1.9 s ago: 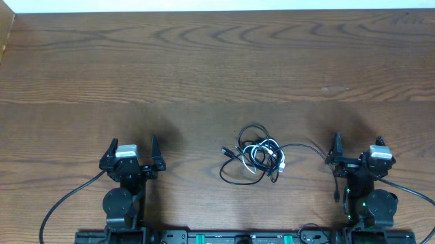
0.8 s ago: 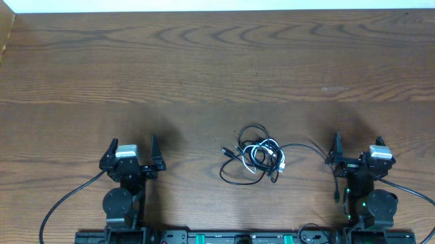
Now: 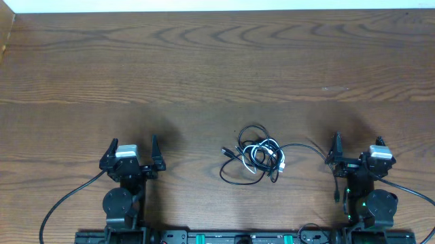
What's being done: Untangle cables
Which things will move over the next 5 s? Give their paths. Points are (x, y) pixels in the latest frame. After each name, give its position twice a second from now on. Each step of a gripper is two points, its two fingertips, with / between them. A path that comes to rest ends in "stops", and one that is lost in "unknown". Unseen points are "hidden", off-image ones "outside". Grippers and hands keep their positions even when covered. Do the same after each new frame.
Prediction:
robot's left gripper: (119, 138)/(155, 136) (119, 138)/(155, 136) (119, 138)/(155, 136) (119, 138)/(155, 136) (119, 138)/(155, 136) (120, 139)/(156, 136) (125, 139)/(161, 138) (149, 133)/(180, 134) (179, 144)/(195, 131) (190, 164)/(209, 144) (208, 177)/(229, 154)

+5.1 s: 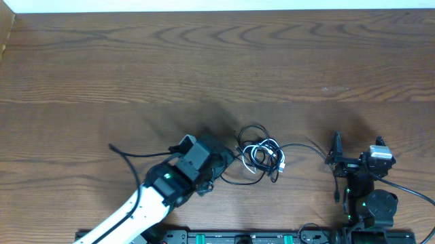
black cable: (264, 157) (272, 152) (280, 145) (280, 145) (281, 144) (288, 139) (291, 137) (291, 137) (291, 137) (298, 135) (287, 137)
white cable: (264, 153) (273, 149) (277, 144) (277, 144) (278, 143) (284, 139) (288, 137) (288, 137) (288, 137) (296, 135) (283, 136)
robot's left gripper: (212, 177)/(232, 153) (232, 178)/(253, 157) (244, 161)/(247, 159) (201, 147)/(219, 127) (251, 177)/(274, 158) (265, 169)/(284, 149) (254, 144)/(255, 143) (249, 140)/(266, 131) (260, 150)/(284, 147) (280, 140)/(292, 139) (265, 136)/(267, 136)

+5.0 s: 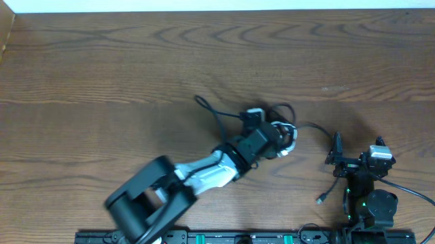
black cable: (287, 137) (251, 134) (228, 131) (224, 133) (224, 136) (224, 137) (239, 124) (254, 123) (265, 132) (276, 142) (266, 134)
white cable: (283, 136) (245, 133) (223, 131) (219, 132) (220, 134) (220, 135) (237, 120) (252, 121) (263, 132) (273, 142) (263, 134)
robot's left gripper: (265, 136)/(267, 136) (232, 131)/(233, 131) (206, 129)/(208, 128) (213, 135)/(215, 134) (205, 139)/(206, 138) (205, 140)/(207, 138) (222, 124)/(223, 123) (237, 122)/(239, 122) (263, 139)/(265, 139) (274, 149)/(276, 150) (248, 120)/(249, 120)
robot's right gripper: (336, 133)/(375, 137) (336, 133)/(375, 137) (336, 133)/(375, 137) (336, 134)/(375, 137) (336, 133)/(375, 137) (326, 134)/(358, 135) (295, 149)/(307, 148) (289, 154)/(289, 155) (279, 154)/(279, 156) (281, 159)/(281, 159) (291, 159)/(293, 162)

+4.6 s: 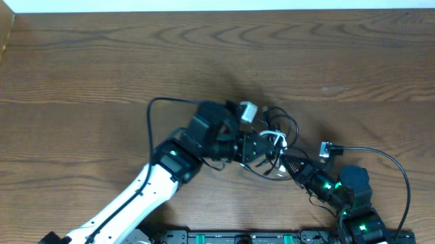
black cable: (278, 144) (264, 131) (257, 126) (263, 131) (273, 139) (290, 133) (299, 134) (298, 134) (291, 133) (289, 127) (287, 123)
white cable: (275, 144) (260, 132) (254, 125) (260, 127) (270, 136) (286, 140) (291, 138) (289, 139) (283, 134) (282, 131) (281, 129)
robot's left gripper: (272, 145)/(273, 146) (245, 118)/(246, 118) (244, 122)/(245, 122) (257, 129)/(258, 129) (267, 139)/(268, 140) (285, 144)/(285, 145) (291, 138)/(291, 139) (289, 137)/(289, 137) (282, 126)/(282, 126) stops
robot's right gripper: (283, 159)/(283, 159) (290, 158)/(295, 162) (287, 155)/(297, 164) (273, 158)/(277, 163) (278, 150)/(281, 155) (282, 145)/(283, 150) (288, 148)/(293, 152) (286, 160)/(294, 164) (283, 165)/(290, 175) (291, 154)/(304, 177) (291, 147)/(300, 159)

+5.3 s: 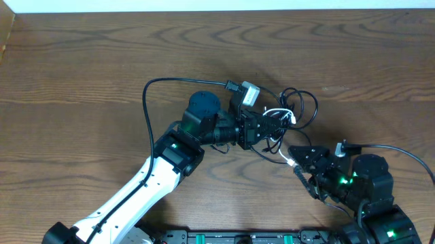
black cable: (287, 123) (298, 130) (298, 130) (302, 131) (303, 129) (304, 130) (302, 132) (296, 129) (301, 129) stops
white cable: (281, 129) (290, 134) (291, 136) (295, 140) (297, 139) (297, 143) (294, 145) (288, 139) (294, 138) (297, 137) (297, 135)
robot's left gripper: (280, 123)/(281, 124) (289, 132)/(290, 132) (288, 134)/(289, 135) (299, 140)/(300, 141) (300, 137)/(301, 137) (299, 145)/(300, 146) (296, 140)/(297, 141) (290, 136)/(291, 136) (295, 136)/(296, 136) (303, 140)/(304, 141) (302, 137)/(303, 137)
robot's right gripper: (289, 148)/(293, 167) (288, 149)/(289, 164) (287, 153)/(289, 161) (285, 156)/(286, 162) (286, 155)/(286, 160) (291, 149)/(292, 156) (291, 158)/(293, 163) (291, 152)/(292, 157) (288, 155)/(289, 159) (287, 156)/(288, 161) (282, 154)/(282, 159)

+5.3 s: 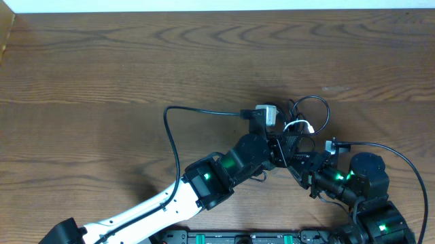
black cable: (302, 125) (301, 125) (274, 140) (280, 144) (282, 144) (280, 143) (279, 142) (272, 144) (261, 149) (256, 150) (256, 150)
white cable: (296, 134) (295, 134) (264, 148) (274, 155) (276, 155) (274, 151) (273, 145) (267, 146) (259, 156) (254, 157) (254, 157)
robot's left gripper: (301, 136)/(302, 136) (299, 136)/(300, 137) (266, 140)/(267, 140) (273, 146)/(277, 149) (239, 132)/(268, 139) (238, 151)/(267, 150) (259, 147)/(260, 147) (252, 133)/(254, 133) (234, 153)/(235, 153) (211, 153)/(213, 151) (214, 141)/(220, 137)
robot's right gripper: (282, 155)/(282, 158) (284, 160)/(284, 160) (303, 147)/(303, 147) (303, 157)/(308, 160) (300, 159)/(316, 173) (299, 169)/(322, 189) (302, 168)/(325, 188) (302, 161)/(324, 180) (302, 164)/(322, 181) (298, 163)/(320, 180) (297, 164)/(320, 182)

